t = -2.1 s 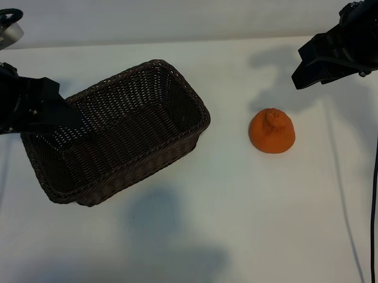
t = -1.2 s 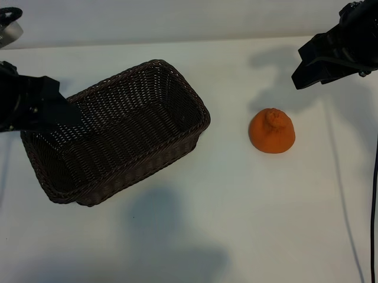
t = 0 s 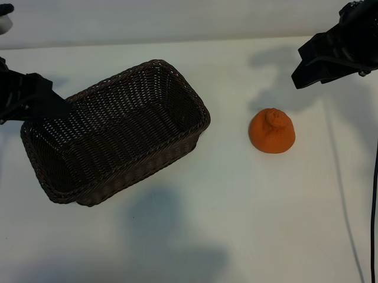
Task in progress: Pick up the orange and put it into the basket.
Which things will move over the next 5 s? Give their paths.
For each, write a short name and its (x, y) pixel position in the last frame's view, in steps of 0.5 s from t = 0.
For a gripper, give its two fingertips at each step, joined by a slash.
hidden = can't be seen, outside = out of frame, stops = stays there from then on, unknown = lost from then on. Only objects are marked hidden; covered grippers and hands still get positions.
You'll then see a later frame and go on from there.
dark brown wicker basket: (115, 132) (115, 132) (115, 132) (116, 132) (118, 132) (125, 137) (119, 135) (120, 123) (148, 116) (164, 119) (167, 126)
robot's left gripper: (40, 113)/(66, 110) (16, 134)/(46, 129) outside/(18, 134) (11, 158)/(41, 147) (39, 168)/(64, 156) (51, 165)/(58, 161) (32, 136)/(40, 133) (30, 125)/(38, 122) (74, 122)/(81, 119) (92, 115)/(99, 113) (99, 127)/(105, 125)

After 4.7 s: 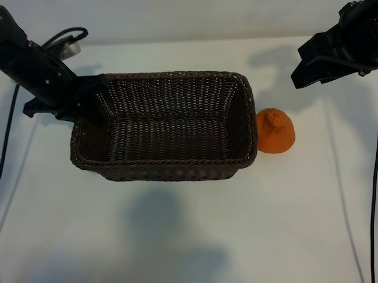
robot's left gripper: (96, 124)/(102, 122) (100, 127)/(106, 125) (100, 129)/(112, 124) (96, 135)/(119, 126) (78, 133)/(103, 126) (33, 102)/(63, 97) (10, 101)/(39, 94) (42, 158)/(68, 150) (59, 150)/(82, 140) (59, 149)/(82, 140) (59, 147)/(82, 138)
robot's right gripper: (297, 81)/(318, 77) (297, 79)/(318, 76) (297, 79)/(318, 76) (297, 79)/(318, 76) (297, 79)/(318, 76) (295, 78)/(316, 75) (295, 78)/(316, 75) (295, 79)/(316, 75) (295, 79)/(316, 76) (299, 90)/(320, 85) (287, 122)/(305, 117)

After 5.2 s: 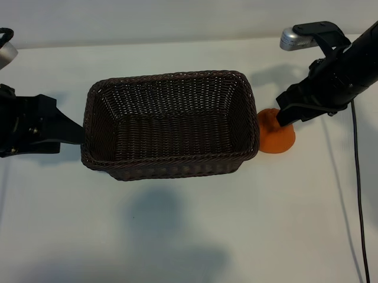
orange with a knobby top: (272, 131) (272, 131) (272, 132) (273, 132) (285, 124) (312, 104) (296, 92) (243, 89) (223, 103) (205, 117) (190, 131)
robot's right gripper: (281, 121)/(299, 117) (282, 105)/(300, 100) (275, 124)/(293, 120) (270, 133)/(284, 129) (285, 124)/(287, 123) (320, 92)/(323, 91) (318, 86)/(320, 85) (253, 81)/(255, 80) (201, 99)/(203, 98) (195, 106)/(197, 104) (191, 123)/(193, 121)

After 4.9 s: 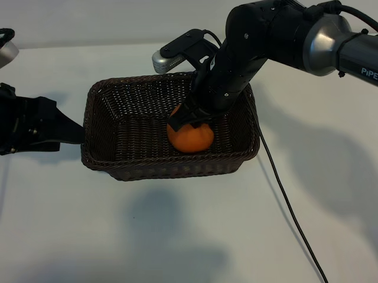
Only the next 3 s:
orange with a knobby top: (190, 129) (189, 139) (189, 143) stops
robot's right gripper: (192, 123)/(193, 122) (179, 131)/(197, 118) (194, 119)/(214, 103) (214, 123)/(234, 106) (276, 81)/(298, 69) (315, 77)/(338, 69) (316, 77)/(338, 69)

